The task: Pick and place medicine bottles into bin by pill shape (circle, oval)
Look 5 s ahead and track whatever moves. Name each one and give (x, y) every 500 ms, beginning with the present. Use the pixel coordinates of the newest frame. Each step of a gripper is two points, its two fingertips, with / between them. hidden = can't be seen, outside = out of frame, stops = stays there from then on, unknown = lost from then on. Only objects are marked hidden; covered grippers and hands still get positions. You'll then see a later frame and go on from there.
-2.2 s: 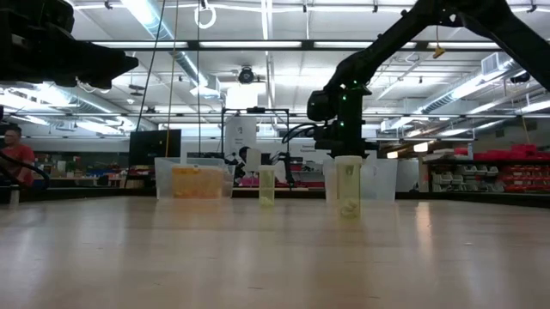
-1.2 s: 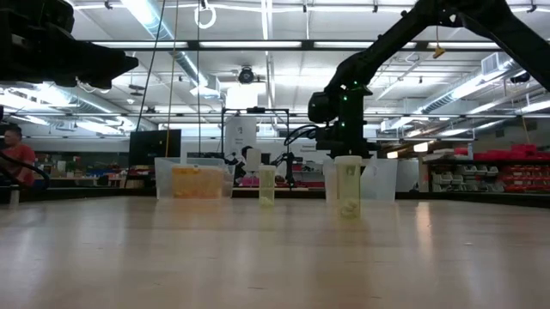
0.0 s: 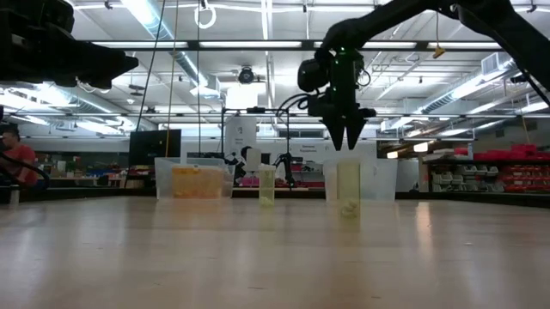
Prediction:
robot's right gripper: (338, 149)/(351, 149) (325, 128)/(338, 129) (319, 123)/(331, 124) (311, 118)/(323, 120) (296, 110)/(307, 115) (288, 102)/(299, 108) (285, 88)/(296, 97) (287, 71)/(298, 83) (292, 58)/(303, 74) (305, 51)/(316, 68) (311, 45)/(322, 64)

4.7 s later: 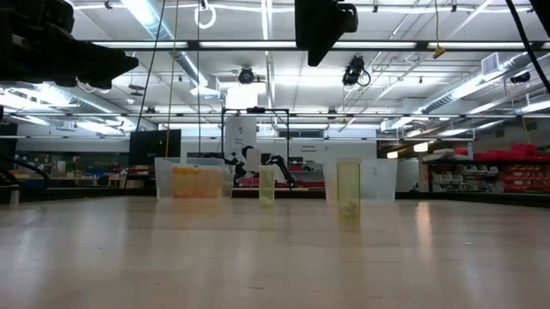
robot's right gripper: (306, 48)/(317, 66) (314, 44)/(325, 64) (343, 97)/(351, 106) (352, 133)/(359, 138) (358, 158)/(364, 158) (354, 171)/(361, 170) (353, 196)/(361, 192) (349, 204)/(357, 202) stops

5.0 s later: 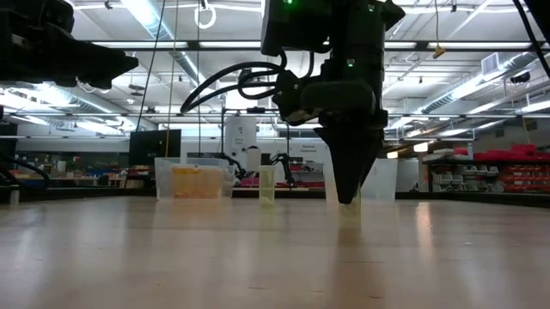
translucent yellow pill bottle: (349, 186) (352, 177) (348, 152) (343, 126) (342, 107) (341, 94) (342, 94) (339, 100) (339, 107) (340, 113) (345, 118)
robot's right gripper: (348, 202)/(353, 201) (350, 192)/(354, 192) (347, 167)/(351, 167) (341, 142)/(345, 143) (340, 122)/(344, 124) (336, 103)/(341, 105) (345, 105)/(349, 107) (342, 113)/(346, 114) (341, 120)/(346, 121) (343, 125)/(347, 125) (346, 128)/(350, 128)

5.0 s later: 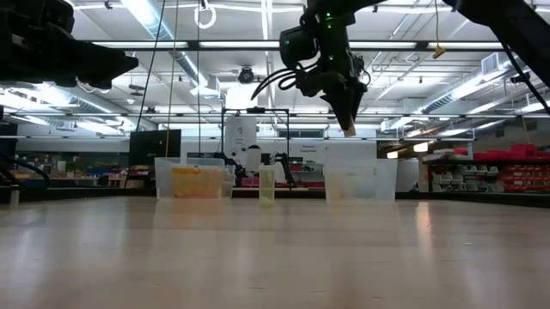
translucent yellow pill bottle: (345, 118) (348, 120) (352, 123) (356, 125) (359, 137) (364, 152) (369, 172) (366, 177) (366, 179) stops
robot's right gripper: (346, 128)/(350, 128) (350, 132)/(355, 131) (355, 134)/(360, 133) (357, 135)/(362, 134) (362, 147)/(367, 146) (362, 163)/(368, 161) (369, 182)/(375, 181) (365, 189)/(370, 188) stops

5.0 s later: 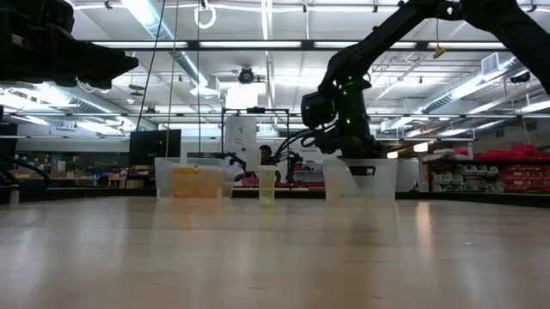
robot's right gripper: (362, 187)/(369, 186) (348, 134)/(357, 136) (347, 92)/(354, 98) (341, 85)/(348, 91) (326, 101)/(332, 107) (315, 98)/(321, 105) (292, 72)/(296, 82) (282, 66)/(286, 77) (255, 99)/(261, 106) (240, 122)/(245, 126) (246, 148)/(251, 149)

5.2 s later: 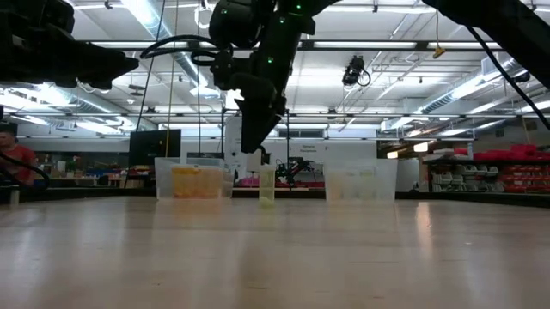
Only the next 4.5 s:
translucent yellow pill bottle: (266, 185) (266, 185) (266, 185) (267, 185) (271, 179) (276, 153) (284, 111) (299, 78) (315, 82) (329, 92)
robot's right gripper: (247, 151)/(252, 152) (253, 162)/(259, 162) (263, 182)/(270, 179) (263, 186)/(268, 185) (268, 186)/(272, 185) (271, 156)/(275, 156) (275, 108)/(280, 110) (292, 77)/(297, 81) (308, 83)/(313, 85) (323, 94)/(329, 95)

